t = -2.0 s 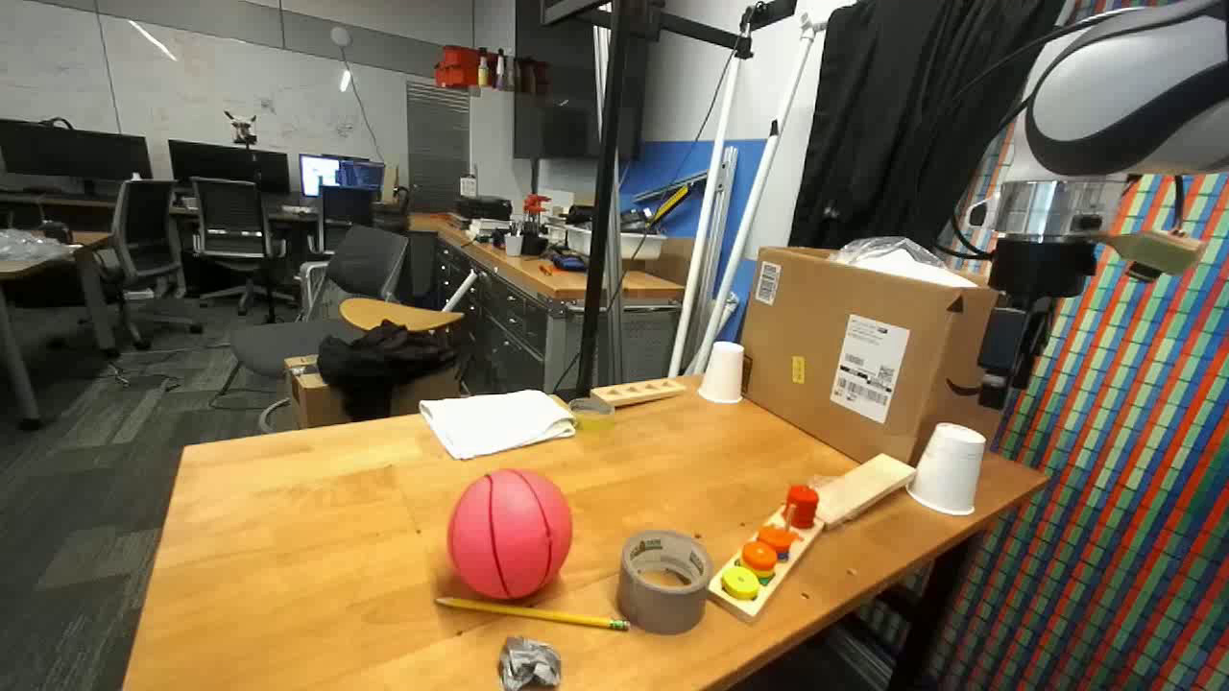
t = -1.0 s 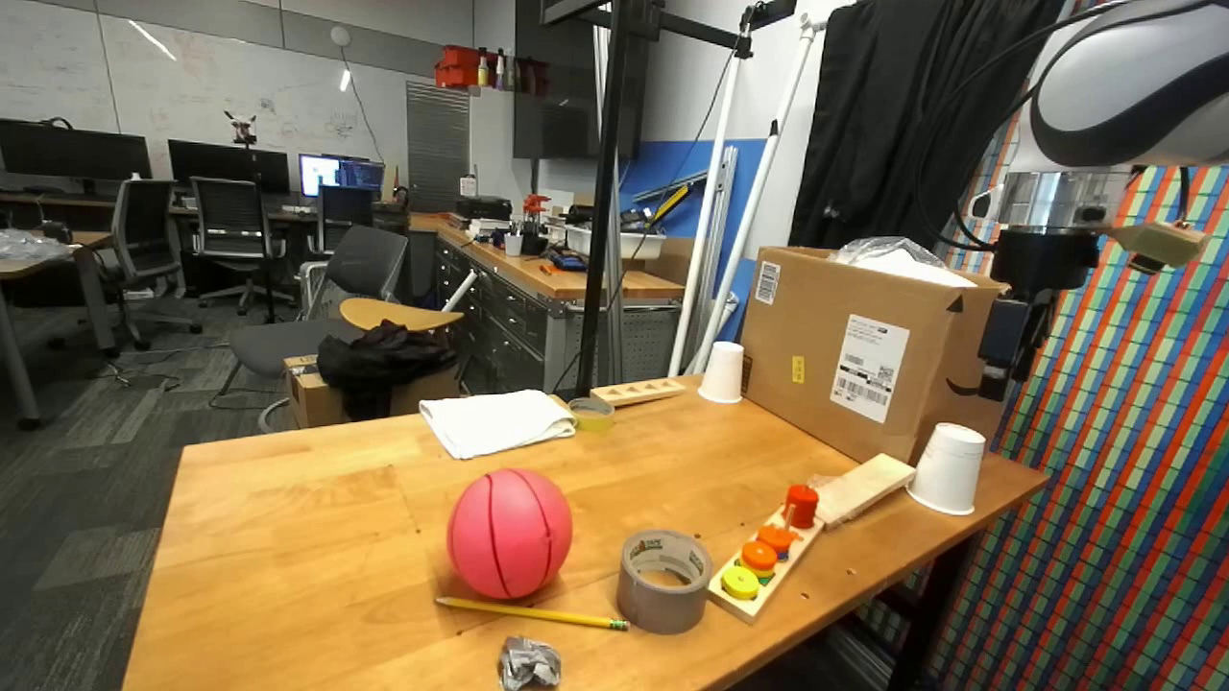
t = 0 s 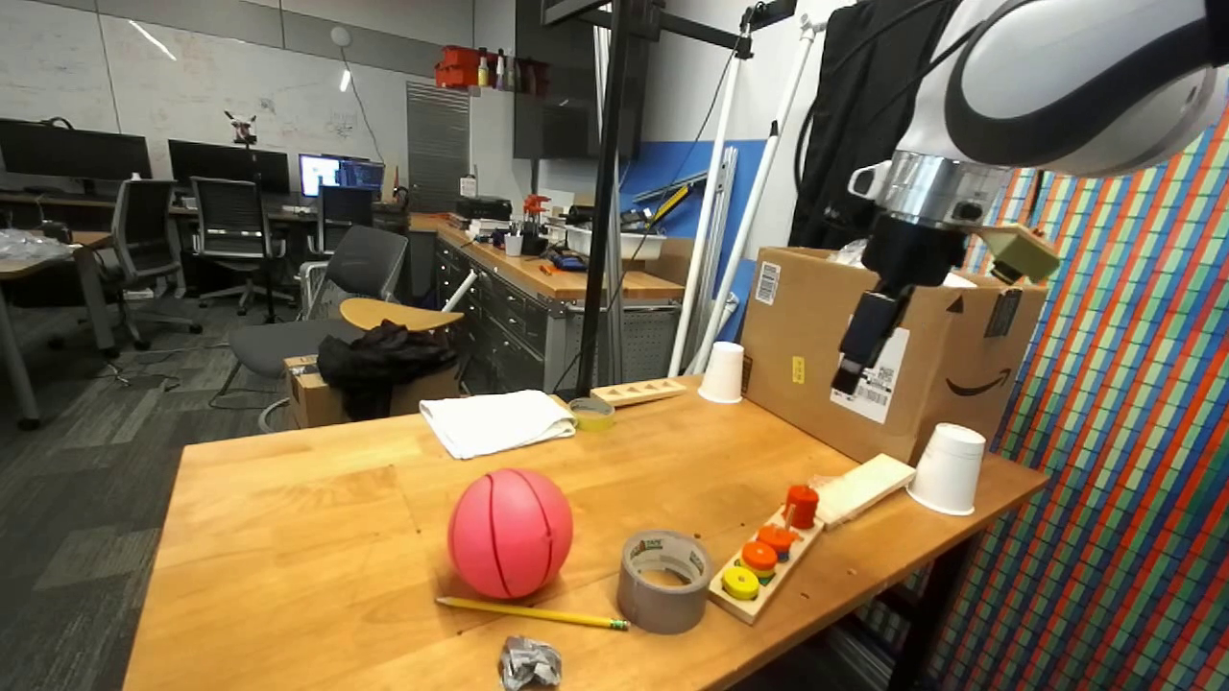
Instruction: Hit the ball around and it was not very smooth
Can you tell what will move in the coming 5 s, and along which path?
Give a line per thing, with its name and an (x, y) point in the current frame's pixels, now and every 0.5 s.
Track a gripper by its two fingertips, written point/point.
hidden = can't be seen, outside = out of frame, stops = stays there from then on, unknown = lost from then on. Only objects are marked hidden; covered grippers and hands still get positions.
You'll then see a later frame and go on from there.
pink basketball: (511, 534) (511, 534) (511, 534) (511, 534) (511, 534) (511, 534) (511, 534) (522, 525) (556, 491) (572, 454) (544, 429)
gripper: (866, 364)/(847, 390) (691, 391)/(664, 419) (538, 467)/(489, 516) (391, 509)/(307, 586) (305, 546)/(200, 627) (274, 525)/(225, 596) (364, 490)/(393, 539) (458, 527)/(515, 563) (564, 400)/(604, 436) (675, 331)/(697, 369) (624, 404)/(630, 450)

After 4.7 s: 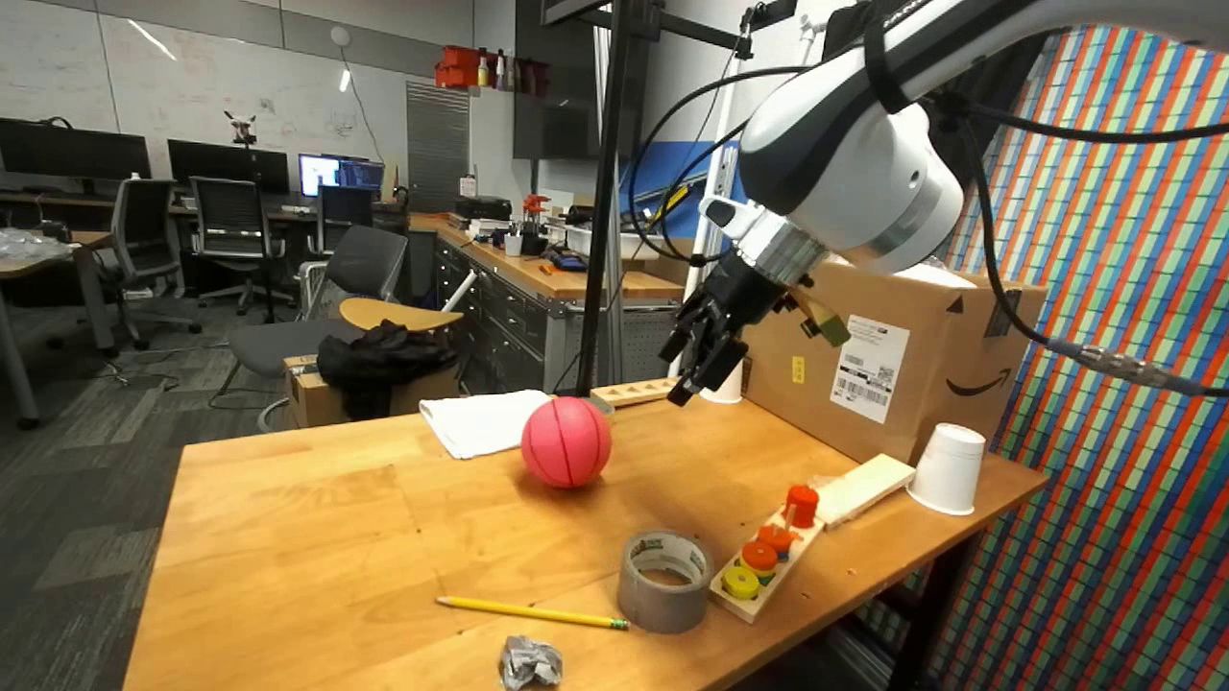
pink basketball: (566, 441) (525, 418) (516, 434) (510, 438) (516, 429) (529, 425) (533, 423) (526, 422) (543, 422) (626, 430) (724, 475)
gripper: (666, 360)/(677, 400) (586, 427)/(587, 479) (547, 446)/(544, 506) (498, 426)/(491, 491) (439, 396)/(432, 460) (406, 374)/(394, 425) (383, 372)/(369, 416) (433, 374)/(424, 413) (512, 386)/(503, 418) (652, 316)/(648, 348) (744, 277)/(739, 315)

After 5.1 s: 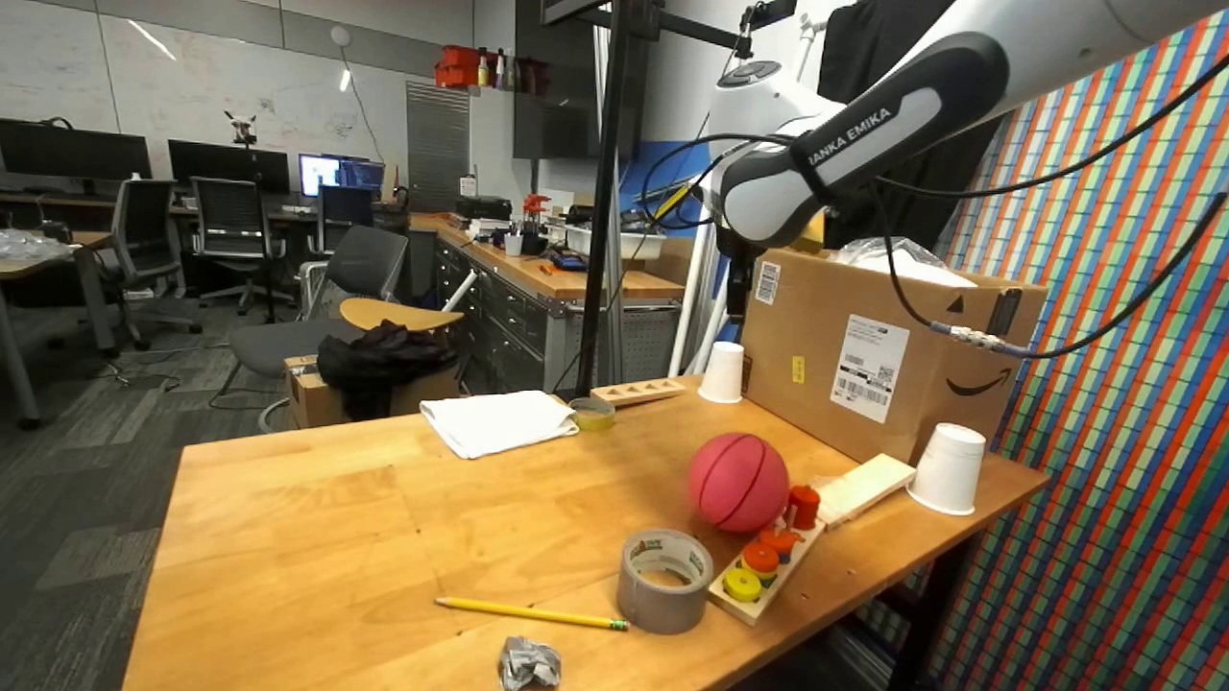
pink basketball: (737, 482) (705, 464) (691, 472) (678, 482) (671, 486) (699, 469) (742, 453) (762, 458) (747, 473) (735, 482) (730, 484)
gripper: (744, 283)/(739, 321) (709, 374)/(700, 413) (651, 434)/(647, 477) (637, 461)/(630, 505) (653, 506)/(642, 548) (710, 429)/(696, 467) (818, 370)/(797, 404) (779, 374)/(757, 413) (739, 405)/(719, 448) (690, 457)/(673, 493) (682, 471)/(672, 505)

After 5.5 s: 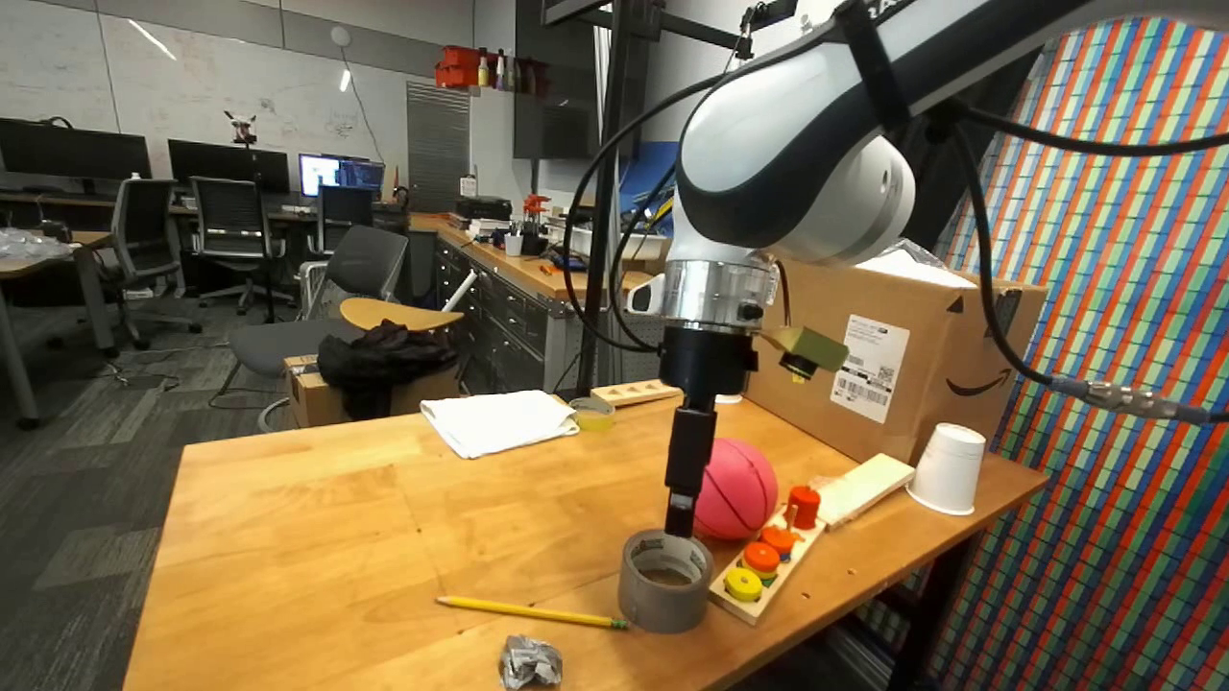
pink basketball: (726, 488) (732, 477) (739, 466) (754, 461) (772, 457) (769, 459) (768, 459) (768, 459) (768, 459) (779, 448) (801, 424)
gripper: (689, 498)/(682, 534) (700, 525)/(691, 561) (730, 450)/(720, 482) (780, 347)/(765, 384) (757, 388)/(742, 428) (727, 432)/(714, 468) (724, 459)/(713, 492) (737, 486)/(728, 517) (738, 498)/(730, 525) (737, 488)/(729, 517) (787, 363)/(782, 397)

